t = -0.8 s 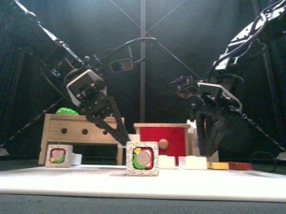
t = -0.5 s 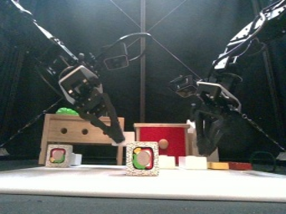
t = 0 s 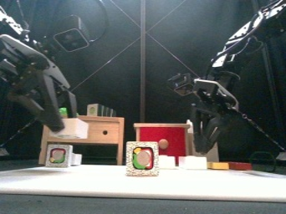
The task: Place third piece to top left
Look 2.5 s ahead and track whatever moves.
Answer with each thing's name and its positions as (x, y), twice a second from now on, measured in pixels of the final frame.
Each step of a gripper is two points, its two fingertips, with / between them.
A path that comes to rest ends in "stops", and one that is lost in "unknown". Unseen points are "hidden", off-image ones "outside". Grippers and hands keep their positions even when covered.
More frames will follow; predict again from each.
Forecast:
white building block: (69, 128) (61, 137) (52, 146) (45, 153) stops
left gripper: (59, 130)/(73, 124) (50, 139)/(65, 133) (42, 147)/(57, 142) (35, 155)/(50, 149) stops

